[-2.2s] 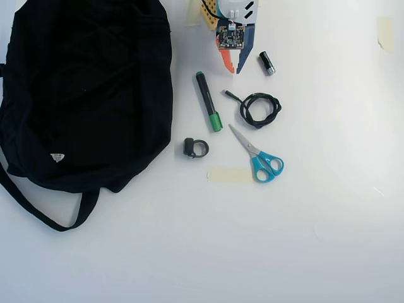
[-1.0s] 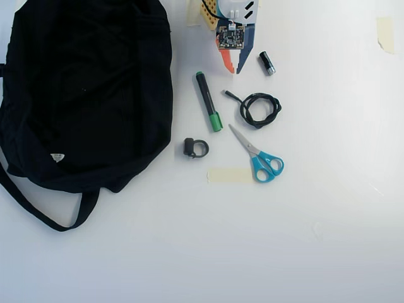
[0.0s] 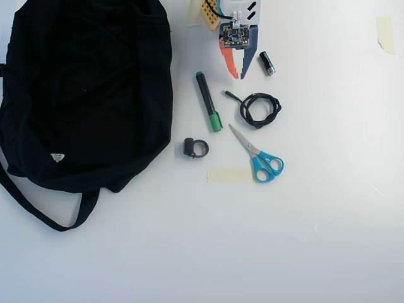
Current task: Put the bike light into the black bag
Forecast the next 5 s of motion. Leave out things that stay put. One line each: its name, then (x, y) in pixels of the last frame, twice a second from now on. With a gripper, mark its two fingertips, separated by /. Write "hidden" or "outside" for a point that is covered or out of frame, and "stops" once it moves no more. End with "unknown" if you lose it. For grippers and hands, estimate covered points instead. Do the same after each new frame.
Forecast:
gripper: (242, 76)/(242, 76) (262, 102)/(262, 103) (281, 144)/(281, 144) (289, 193)/(288, 193) (290, 196)/(290, 196) (274, 197)/(274, 197) (245, 155)/(245, 155) (235, 137)/(235, 138) (217, 140)/(204, 153) (218, 147)/(198, 166) (214, 153)/(195, 170)

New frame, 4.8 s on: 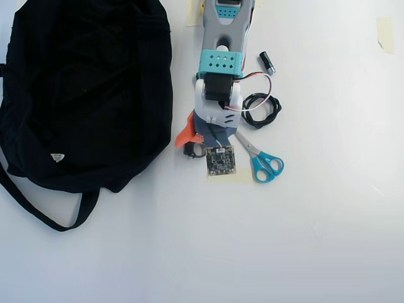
black bike light with ring strap: (196, 148) hidden hidden hidden hidden (210, 155) hidden hidden (228, 39) (164, 29) (105, 42)
gripper: (218, 150)/(199, 168) (211, 152)/(192, 169) (207, 151)/(188, 166) (203, 154)/(184, 169) (204, 159)/(198, 163) (212, 170)/(208, 172) (234, 158)/(231, 161) (257, 108)/(253, 112) (241, 49)/(237, 51) (155, 40)/(149, 38) (90, 47)/(85, 44)

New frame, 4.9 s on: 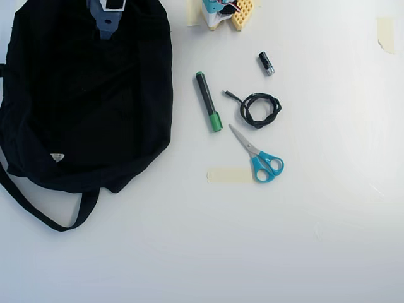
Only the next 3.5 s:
black bike light with ring strap: (106, 37) (102, 63) (101, 69) stops
gripper: (95, 47)/(90, 44) (93, 38)/(72, 26) (224, 61)/(224, 61) (231, 67)/(231, 67) stops

